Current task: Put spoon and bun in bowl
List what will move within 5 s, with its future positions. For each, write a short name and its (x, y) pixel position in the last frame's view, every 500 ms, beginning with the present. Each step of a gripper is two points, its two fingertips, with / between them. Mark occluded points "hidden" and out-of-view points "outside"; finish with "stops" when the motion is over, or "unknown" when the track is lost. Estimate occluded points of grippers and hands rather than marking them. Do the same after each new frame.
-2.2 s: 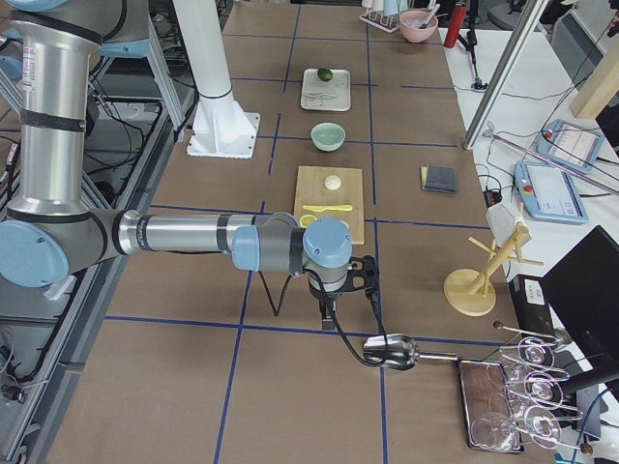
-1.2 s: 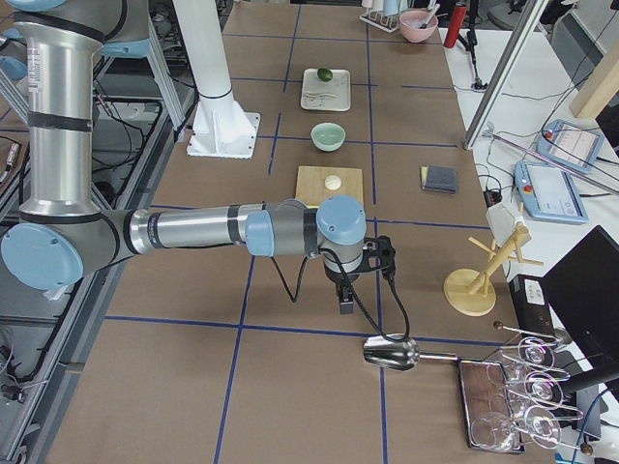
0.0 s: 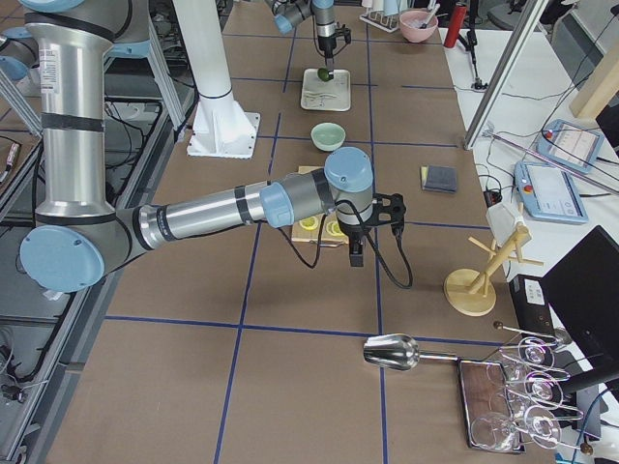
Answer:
robot's left gripper: (329, 70)/(330, 79) (326, 84)/(327, 94) (326, 89)/(327, 99) (325, 92)/(326, 100) (325, 93)/(325, 99) (325, 94)/(326, 96) (333, 84)/(334, 86) (343, 98)/(345, 99) (342, 117)/(343, 118) (338, 131)/(339, 131) (348, 122)/(353, 125)
robot's right gripper: (359, 229)/(359, 261) (360, 212)/(358, 242) (360, 201)/(359, 231) (360, 200)/(359, 229) (360, 200)/(359, 229) (359, 197)/(357, 226) (354, 187)/(351, 214) (352, 171)/(348, 195) (350, 159)/(346, 181) (345, 161)/(341, 181) (339, 165)/(336, 184)

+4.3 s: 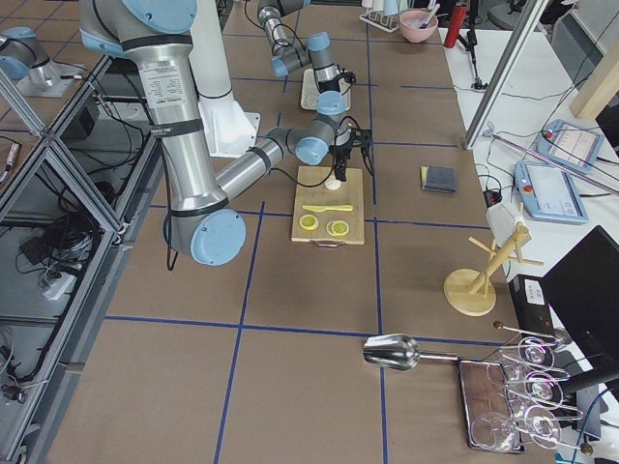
round white bun: (333, 182) (333, 182) (333, 182) (333, 182) (334, 167) (335, 151) (335, 137) (330, 133) (327, 134) (327, 140) (327, 140)
robot's left gripper: (338, 126)/(339, 127) (344, 128)/(345, 129) (351, 111)/(358, 114) (355, 95)/(363, 97) (359, 81)/(367, 83) (364, 56)/(369, 61) (368, 31)/(369, 39) (370, 12)/(368, 23) (368, 6)/(365, 18) (364, 5)/(360, 16) (359, 7)/(355, 18)
robot's right gripper: (347, 160)/(343, 180) (342, 162)/(338, 182) (336, 169)/(333, 188) (335, 177)/(333, 192) (335, 180)/(334, 183) (341, 150)/(341, 153) (337, 133)/(336, 136) (332, 127)/(332, 130) (333, 114)/(331, 131) (334, 112)/(332, 131) (338, 116)/(337, 134)

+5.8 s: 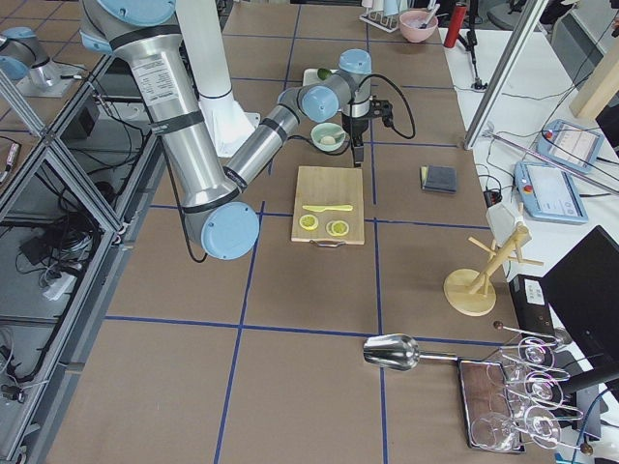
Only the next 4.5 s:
robot's right gripper: (352, 146)/(356, 165) (358, 183)/(365, 206) (355, 236)/(363, 266) (347, 281)/(355, 315) (342, 301)/(350, 336) (349, 302)/(353, 338) (349, 302)/(353, 337) (351, 300)/(354, 335) stops

